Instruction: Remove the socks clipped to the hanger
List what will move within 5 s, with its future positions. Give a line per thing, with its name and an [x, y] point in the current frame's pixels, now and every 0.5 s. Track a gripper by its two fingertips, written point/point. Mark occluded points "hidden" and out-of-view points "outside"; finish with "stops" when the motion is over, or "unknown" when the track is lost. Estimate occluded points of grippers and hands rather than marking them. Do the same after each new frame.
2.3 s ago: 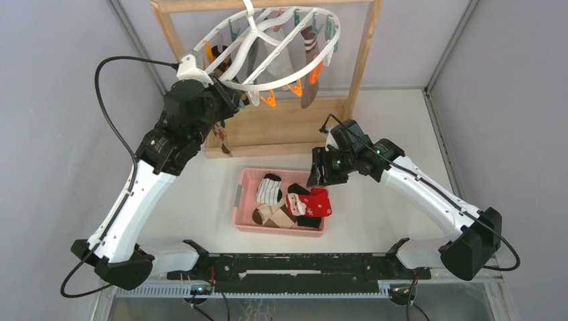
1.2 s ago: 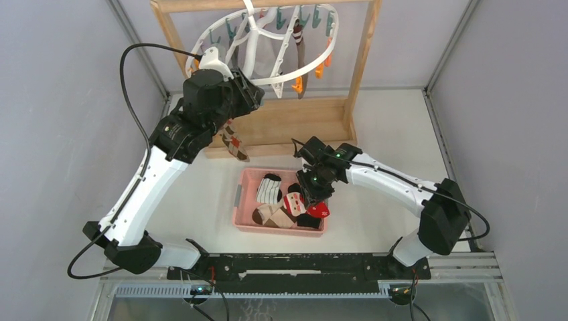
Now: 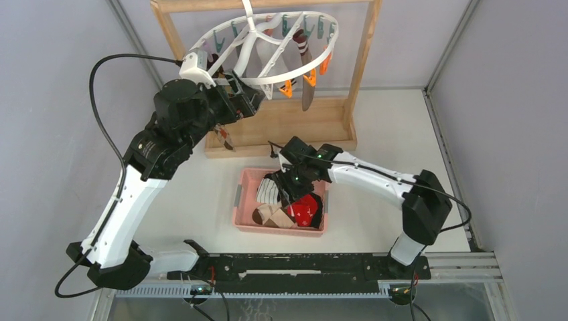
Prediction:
beige argyle sock: [222, 133] [224, 134] [223, 132] [221, 130] [221, 129] [222, 129] [220, 128] [223, 134] [232, 133] [248, 131] [273, 129]
robot's left gripper: [237, 100]/[262, 93] [228, 108]/[254, 100] [215, 127]/[241, 119] [212, 145]/[235, 134] [201, 164]/[222, 155] [201, 173]/[223, 164] [201, 175]/[224, 166] [203, 174]/[225, 165] [206, 167]/[228, 158] [210, 157]/[232, 147] [222, 146]/[243, 136]
robot's right gripper: [284, 206]/[294, 200] [282, 196]/[292, 190] [284, 198]/[296, 191] [272, 170]/[283, 164] [245, 147]/[257, 139] [231, 143]/[243, 135] [224, 144]/[235, 136] [226, 145]/[227, 145] [239, 149]/[239, 149] [262, 156]/[262, 156] [299, 147]/[299, 147]

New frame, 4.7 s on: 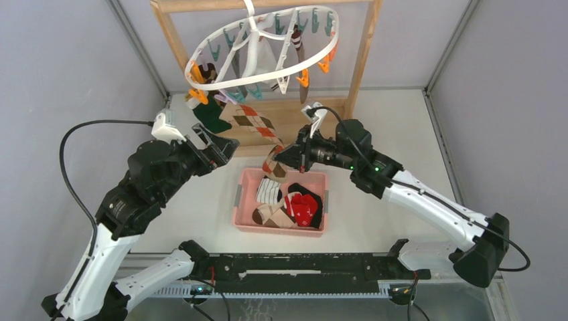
beige argyle sock: [257, 131] [289, 126] [305, 126] [296, 135] [289, 142] [287, 146] [284, 149] stops
robot's left gripper: [217, 151]/[238, 141] [228, 144]/[249, 135] [232, 145]/[254, 137] [235, 136]/[258, 127] [235, 134]/[258, 123] [245, 122]/[269, 111] [252, 116]/[277, 104] [254, 106]/[276, 95] [256, 104]/[278, 94] [256, 104]/[275, 96] [251, 102]/[274, 92]
robot's right gripper: [275, 155]/[275, 155] [320, 138]/[320, 138] [326, 137]/[326, 137] [310, 157]/[310, 157] [302, 169]/[302, 169] [297, 174]/[297, 174] [292, 181]/[292, 181] stops

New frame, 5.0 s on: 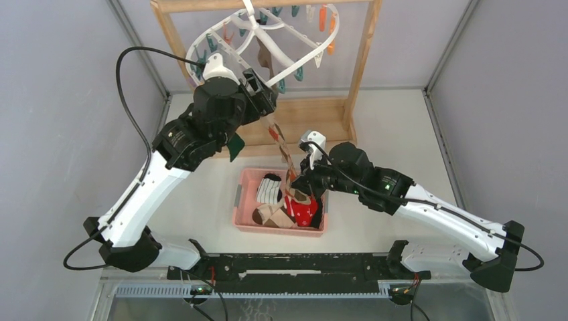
beige argyle sock: [284, 154] [286, 146] [286, 144] [279, 147] [270, 142] [262, 133] [259, 131] [253, 132] [244, 134] [239, 132] [234, 130]
robot's left gripper: [252, 102]/[274, 92] [252, 104]/[274, 93] [252, 110]/[272, 99] [233, 127]/[250, 117] [235, 137]/[251, 129] [252, 150]/[269, 144] [261, 150]/[276, 146] [268, 149]/[268, 149] [252, 154]/[252, 154] [235, 150]/[235, 150] [238, 150]/[238, 150]
robot's right gripper: [291, 184]/[291, 184] [298, 176]/[298, 176] [298, 173]/[298, 173] [291, 174]/[291, 174] [284, 151]/[284, 151] [274, 135]/[274, 135] [273, 132]/[273, 132] [271, 132]/[271, 132] [278, 141]/[281, 142] [281, 122]/[287, 119] [266, 119]/[273, 116]

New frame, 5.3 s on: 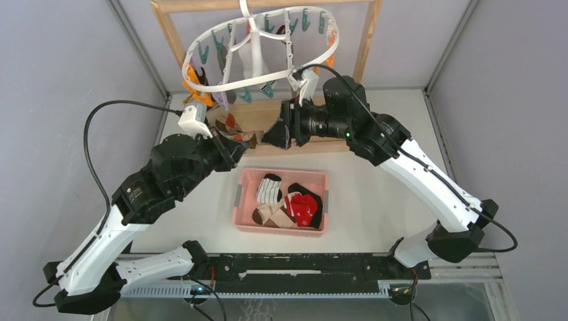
beige argyle sock: [232, 129] [242, 134] [247, 141] [251, 143] [255, 143] [258, 143] [258, 141] [259, 142] [257, 145] stops
robot's left gripper: [246, 144]/[246, 144] [259, 149]/[259, 149] [263, 162]/[263, 162] [262, 170]/[262, 170] [263, 172]/[263, 172] [250, 165]/[266, 166] [241, 136]/[264, 129] [241, 122]/[267, 110] [243, 112]/[262, 104] [240, 103]/[258, 96] [233, 106]/[256, 96]
robot's right gripper: [262, 137]/[272, 132] [270, 145]/[279, 135] [274, 153]/[280, 136] [265, 181]/[266, 163] [265, 173]/[266, 172] [268, 166]/[268, 166] [272, 158]/[272, 158] [269, 154]/[269, 154] [268, 158]/[268, 158] stops

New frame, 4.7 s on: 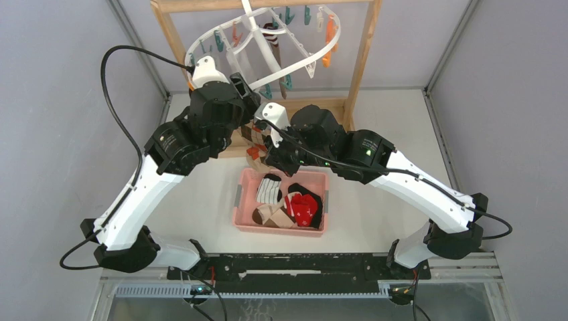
beige argyle sock: [255, 145] [256, 146] [256, 148] [255, 148] [258, 164] [268, 175] [270, 193] [263, 215] [259, 222] stops
white round clip hanger: [263, 50] [263, 50] [263, 51] [261, 51] [263, 50] [264, 50] [262, 50] [263, 50] [264, 50] [273, 46] [279, 46]
robot's left gripper: [239, 103]/[257, 95] [231, 109]/[255, 100] [236, 104]/[256, 96] [237, 101]/[254, 93] [242, 97]/[246, 96] [241, 97]/[245, 95] [238, 97]/[242, 95] [237, 99]/[241, 97] [241, 100]/[245, 98] [255, 99]/[259, 98] [264, 101]/[274, 98]
robot's right gripper: [267, 160]/[267, 160] [266, 161]/[266, 161] [266, 162]/[266, 162] [266, 164]/[266, 164] [265, 165]/[265, 165] [272, 171]/[272, 171] [277, 184]/[277, 184] [263, 203]/[266, 199] [269, 205]/[274, 198] [276, 212]/[280, 205] [268, 216]/[273, 209]

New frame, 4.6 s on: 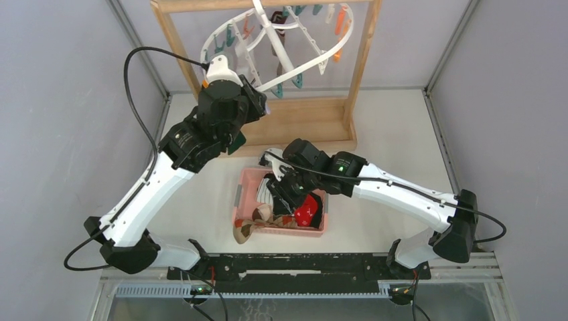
white round clip hanger: [276, 44] [280, 46] [284, 48] [291, 49] [283, 50] [286, 48] stops
robot's left gripper: [260, 98]/[264, 96] [262, 103]/[275, 100] [238, 109]/[267, 102] [207, 118]/[236, 108] [198, 138]/[226, 128] [195, 141]/[223, 130] [195, 143]/[222, 133] [195, 143]/[223, 133] [197, 143]/[225, 134] stops
robot's right gripper: [274, 213]/[279, 206] [267, 217]/[271, 210] [263, 221]/[268, 214] [254, 225]/[259, 217] [250, 237]/[258, 223] [251, 236]/[255, 228] [248, 234]/[256, 220] [252, 230]/[260, 217] [255, 227]/[256, 225] [255, 223]/[255, 223] [253, 219]/[254, 217]

